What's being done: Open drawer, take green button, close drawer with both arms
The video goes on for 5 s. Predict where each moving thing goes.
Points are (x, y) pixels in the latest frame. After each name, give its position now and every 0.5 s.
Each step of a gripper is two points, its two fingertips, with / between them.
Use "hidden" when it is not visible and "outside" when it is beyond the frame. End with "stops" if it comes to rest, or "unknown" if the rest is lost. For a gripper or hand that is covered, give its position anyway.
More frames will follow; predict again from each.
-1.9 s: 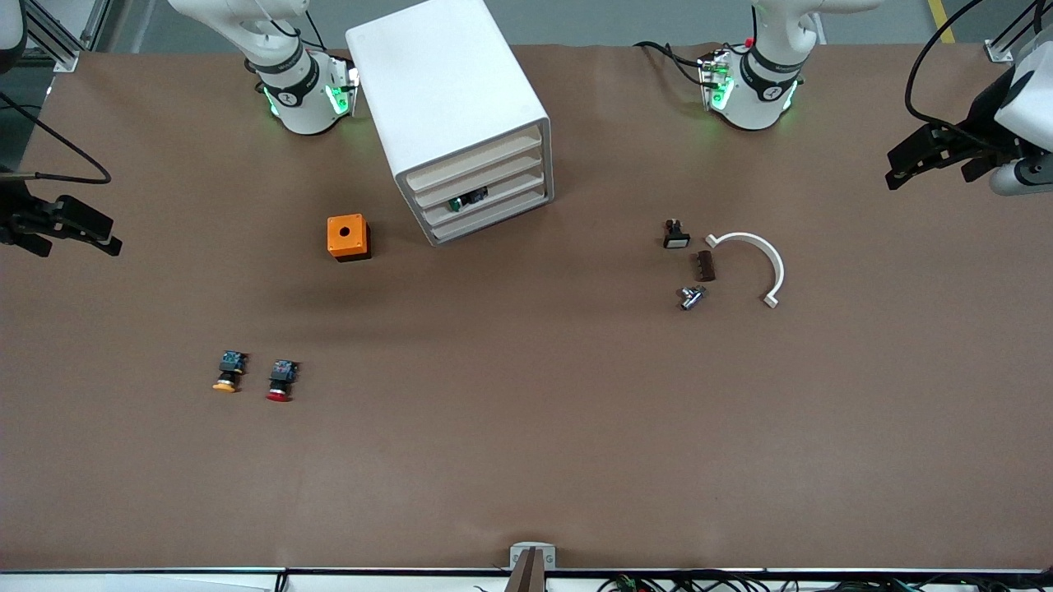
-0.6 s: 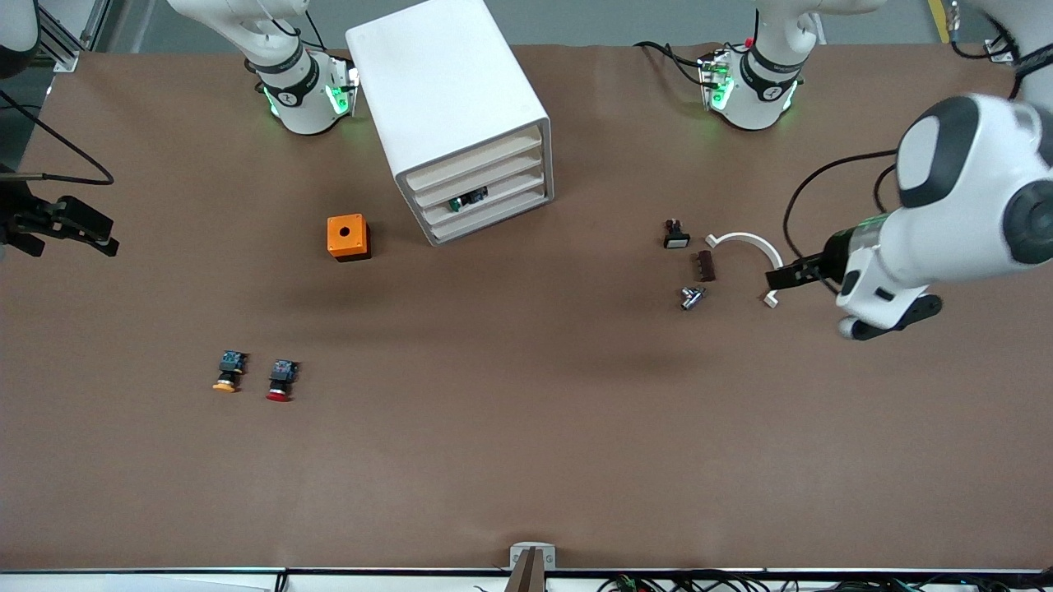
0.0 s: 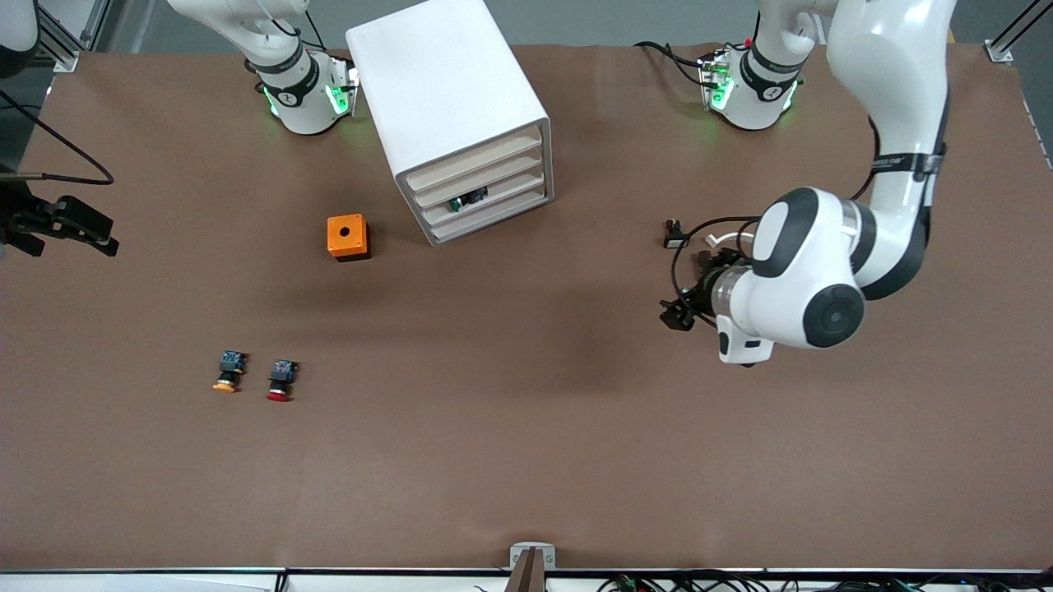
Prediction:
green push button: (469, 199) (469, 199) (469, 199) (469, 199) (469, 199) (469, 199) (470, 202) (495, 251) (497, 260) stops
white drawer: (464, 161) (464, 161) (464, 161) (464, 161) (464, 161) (464, 161) (466, 164) (489, 212) (492, 221) stops
robot's left gripper: (665, 304)/(699, 266) (600, 286)/(615, 242) (562, 256)/(563, 216) (533, 230)/(524, 204) (513, 212)/(505, 193) (505, 196)/(499, 179) (504, 195)/(503, 190) (529, 249)/(528, 244) (533, 271)/(531, 251) (582, 316)/(578, 276) (628, 337)/(630, 290)
robot's right gripper: (44, 250)/(113, 250) (46, 249)/(114, 249) (49, 247)/(118, 246) (51, 246)/(119, 246) (55, 243)/(122, 242) (56, 243)/(123, 242) (96, 247)/(160, 251) (184, 255)/(241, 268) (290, 269)/(338, 293) (383, 260)/(423, 291) (456, 246)/(489, 277)

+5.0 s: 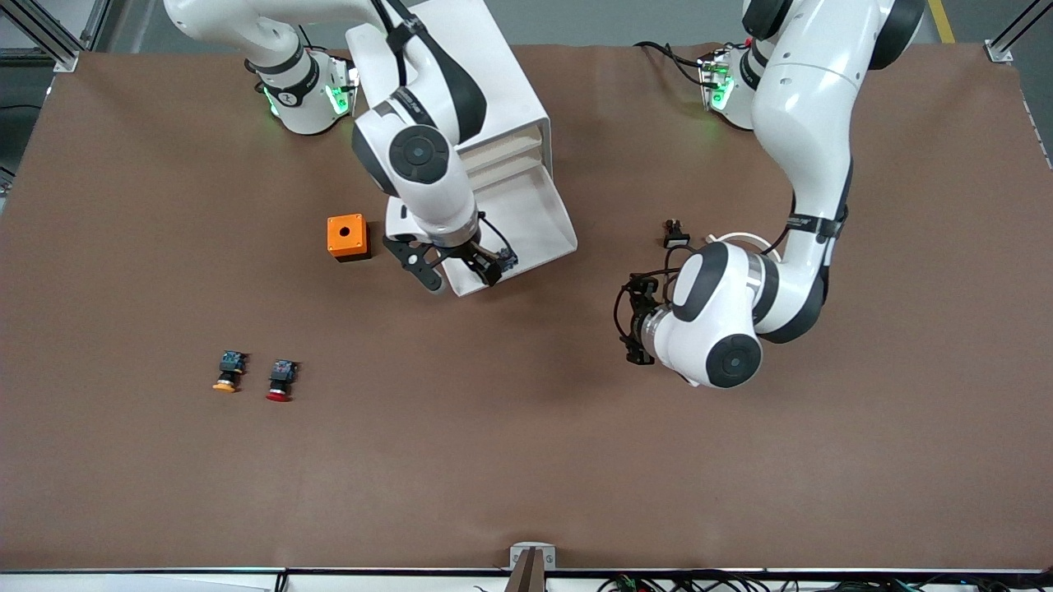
green push button: (497, 263) (497, 263) (497, 263) (497, 263) (470, 284) (370, 331) (319, 366) (323, 387) stops
white drawer: (494, 224) (494, 224) (494, 224) (494, 224) (494, 224) (494, 224) (494, 224) (494, 224) (479, 194) (467, 169) (464, 161)
robot's left gripper: (626, 336)/(628, 290) (654, 342)/(667, 294) (665, 341)/(693, 298) (670, 332)/(713, 299) (665, 322)/(715, 300) (623, 325)/(672, 311) (561, 322)/(607, 315) (529, 291)/(571, 284) (499, 259)/(539, 245) (477, 219)/(514, 202) (477, 217)/(513, 198)
robot's right gripper: (454, 247)/(487, 278) (471, 247)/(502, 276) (484, 248)/(513, 274) (493, 256)/(507, 268) (467, 272)/(483, 284) (364, 321)/(384, 327) (298, 355)/(318, 356) (314, 380)/(334, 381) (315, 383)/(334, 384) (271, 395)/(314, 400) (196, 373)/(244, 375)

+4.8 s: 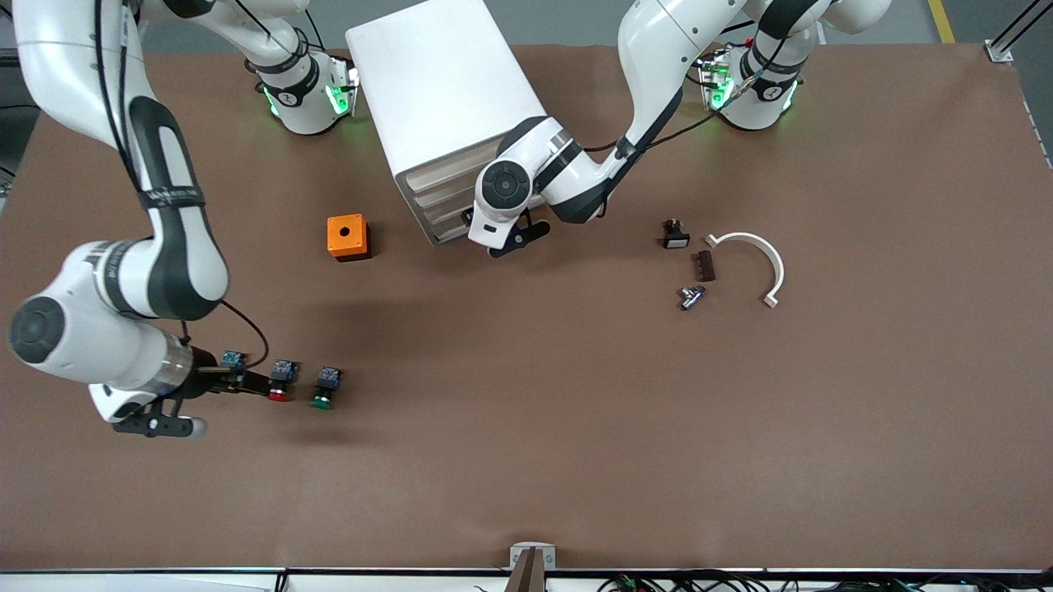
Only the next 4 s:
robot's left gripper: (476, 215)/(513, 197) (504, 263)/(541, 241) (601, 324)/(641, 298) (723, 329)/(771, 307) (817, 278)/(876, 260) (889, 223)/(959, 212) (901, 184)/(974, 178) (895, 182)/(967, 176) (892, 183)/(964, 177)
robot's right gripper: (218, 386)/(264, 389) (156, 340)/(207, 339) (89, 281)/(148, 280) (50, 235)/(115, 234) (61, 236)/(127, 234) (51, 244)/(119, 242) stops

